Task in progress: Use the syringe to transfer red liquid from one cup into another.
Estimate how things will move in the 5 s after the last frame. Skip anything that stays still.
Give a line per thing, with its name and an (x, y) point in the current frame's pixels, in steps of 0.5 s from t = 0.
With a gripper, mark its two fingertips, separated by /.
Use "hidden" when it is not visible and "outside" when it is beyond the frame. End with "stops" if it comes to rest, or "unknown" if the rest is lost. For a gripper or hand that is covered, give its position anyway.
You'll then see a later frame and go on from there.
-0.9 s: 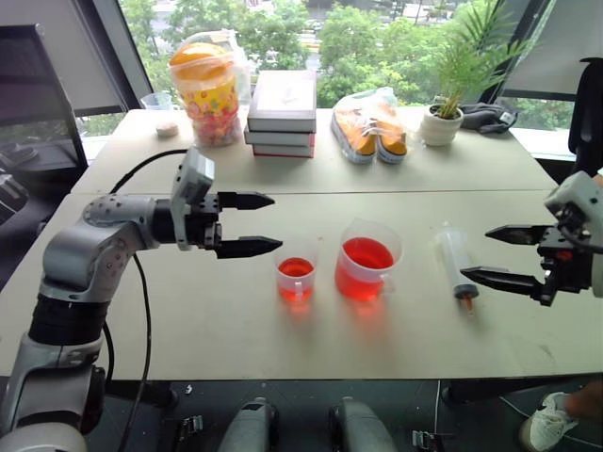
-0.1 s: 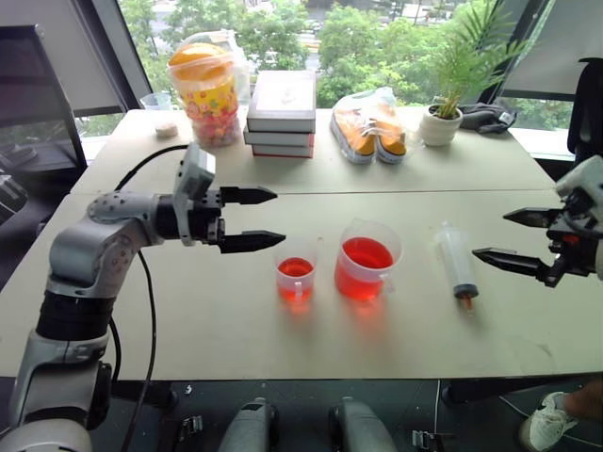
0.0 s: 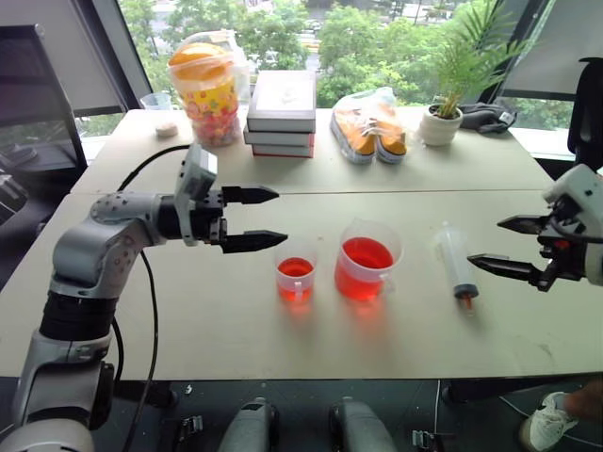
large clear plastic syringe: (458, 266) (458, 266) (458, 266) (467, 230) (458, 179) (420, 196) (382, 213) (374, 218) (373, 220) (373, 221) (375, 215)
left gripper: (280, 195)/(288, 236) (285, 200)/(294, 242) (289, 205)/(300, 248) (288, 197)/(298, 240) (290, 185)/(299, 226) (324, 181)/(327, 224) (357, 177)/(356, 222) (374, 181)/(374, 216) (383, 181)/(387, 202) (392, 179)/(399, 187) (392, 167)/(400, 184)
right gripper: (497, 224)/(466, 258) (470, 239)/(449, 258) (443, 254)/(431, 259) (451, 225)/(442, 226) (449, 175)/(436, 175) (417, 189)/(399, 195) (385, 203)/(362, 215) (378, 207)/(355, 221) stops

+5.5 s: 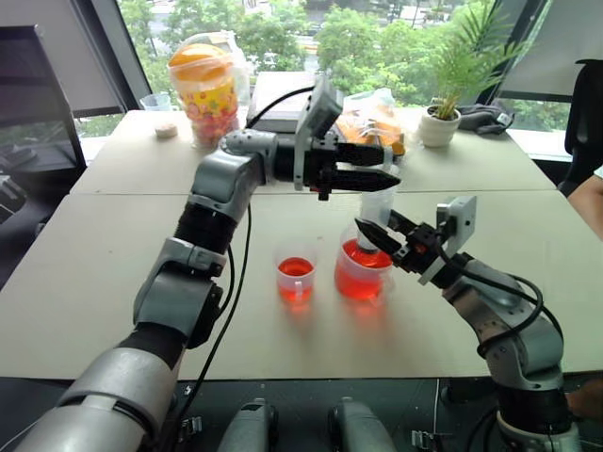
large clear plastic syringe: (377, 208) (372, 190) (332, 132) (298, 205) (296, 207) (295, 210) (296, 206) (302, 201) (307, 196) (371, 203) (455, 252)
left gripper: (393, 155)/(401, 181) (340, 150)/(346, 186) (264, 147)/(277, 176) (256, 144)/(266, 173) (278, 147)/(284, 166) (299, 149)/(303, 158) (294, 148)/(299, 160) (282, 146)/(290, 169) (270, 144)/(282, 177) (269, 170)/(283, 203) (276, 196)/(292, 229)
right gripper: (379, 207)/(354, 218) (375, 192)/(349, 203) (334, 143)/(305, 159) (301, 207)/(280, 222) (300, 208)/(279, 224) (299, 210)/(277, 225) (300, 205)/(278, 219) (306, 198)/(283, 210) (313, 191)/(288, 201) (371, 196)/(351, 202) (445, 241)/(434, 244)

